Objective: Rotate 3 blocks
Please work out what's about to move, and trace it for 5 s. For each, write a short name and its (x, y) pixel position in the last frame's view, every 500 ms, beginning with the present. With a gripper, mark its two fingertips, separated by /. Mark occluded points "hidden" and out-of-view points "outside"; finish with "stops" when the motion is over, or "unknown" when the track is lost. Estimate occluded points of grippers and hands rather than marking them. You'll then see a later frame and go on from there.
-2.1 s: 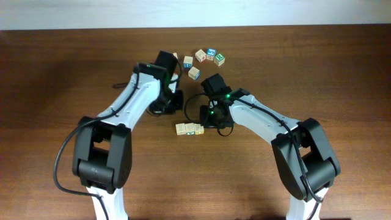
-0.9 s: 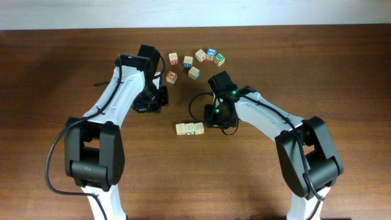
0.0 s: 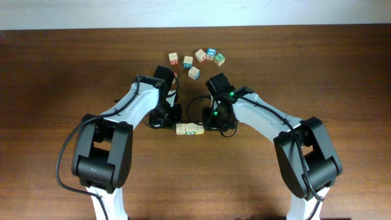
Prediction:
robot's left gripper: (176, 125)/(176, 125) (174, 126)/(174, 126) (159, 112)/(167, 111) (140, 100)/(150, 98) (140, 100)/(150, 98) (140, 101)/(150, 98) (140, 101)/(150, 98) (140, 101)/(150, 98) (140, 100)/(150, 98) (140, 100)/(146, 99) (141, 96)/(149, 95)
robot's right gripper: (205, 127)/(211, 128) (202, 129)/(209, 129) (201, 118)/(210, 118) (186, 141)/(194, 140) (188, 138)/(196, 138) (188, 137)/(196, 136) (187, 137)/(195, 136) (188, 137)/(194, 137) (188, 137)/(195, 136) (193, 114)/(205, 114) (211, 103)/(233, 104)

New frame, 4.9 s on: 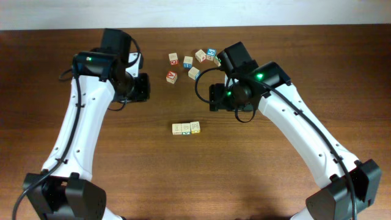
robot's left gripper: (139, 95)/(147, 94) (139, 95)/(150, 94) (140, 93)/(150, 92) (148, 96)/(154, 95) (164, 109)/(164, 109) (164, 107)/(164, 107) (164, 107)/(164, 107) (159, 112)/(159, 112) (161, 117)/(161, 117) (163, 125)/(163, 125) (167, 127)/(167, 127)
robot's right gripper: (211, 103)/(232, 104) (210, 104)/(234, 104) (209, 105)/(234, 105) (207, 107)/(226, 107) (210, 113)/(213, 113) (207, 123)/(209, 123) (199, 129)/(202, 129) (205, 121)/(207, 122) (201, 123)/(203, 124) (202, 129)/(204, 129) (202, 128)/(204, 128)

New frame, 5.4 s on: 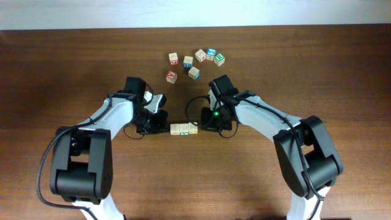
wooden letter block with red marks: (175, 129) (175, 129) (174, 129) (174, 129) (172, 129) (169, 128) (166, 128) (164, 128) (167, 130) (171, 133) (174, 134)
wooden letter block with green side: (184, 129) (184, 129) (183, 129) (183, 129) (181, 128) (178, 127) (174, 127) (171, 126) (170, 126) (171, 128) (173, 130)
wooden letter block with yellow side: (193, 128) (193, 128) (193, 128) (192, 127) (190, 126) (186, 125) (182, 124) (178, 123) (173, 123) stops
robot's left gripper: (169, 128)/(169, 128) (169, 128)/(169, 128) (169, 128)/(169, 128) (169, 128)/(169, 128) (167, 127)/(167, 127) (165, 127)/(165, 127) (162, 127)/(162, 127) (160, 127)/(160, 127) (160, 128)/(160, 128) (167, 128)/(167, 128) (168, 128)/(168, 128)
robot's right gripper: (202, 128)/(203, 128) (199, 129)/(200, 129) (198, 128)/(198, 128) (198, 128)/(198, 128) (195, 126)/(195, 126) (192, 125)/(192, 125) (187, 123)/(187, 123) (182, 123)/(182, 123) (177, 122)/(177, 122) (168, 127)/(168, 127) (173, 127)/(173, 127)

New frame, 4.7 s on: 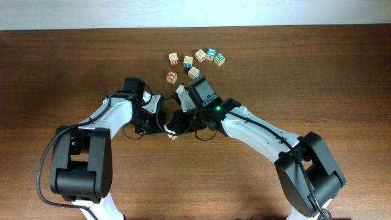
robot's left gripper: (167, 128)/(167, 128) (169, 126)/(169, 126) (161, 122)/(161, 122) (134, 99)/(134, 99) (85, 95)/(122, 92) (81, 98)/(119, 96) (81, 98)/(120, 96) (81, 98)/(120, 96) (73, 97)/(115, 98) (97, 130)/(134, 136) (104, 135)/(138, 141)
robot's right gripper: (170, 128)/(170, 128) (172, 126)/(174, 126) (172, 122)/(176, 121) (205, 84)/(221, 84) (254, 105)/(290, 98) (281, 77)/(321, 70) (283, 130)/(318, 126) (273, 137)/(306, 131) stops

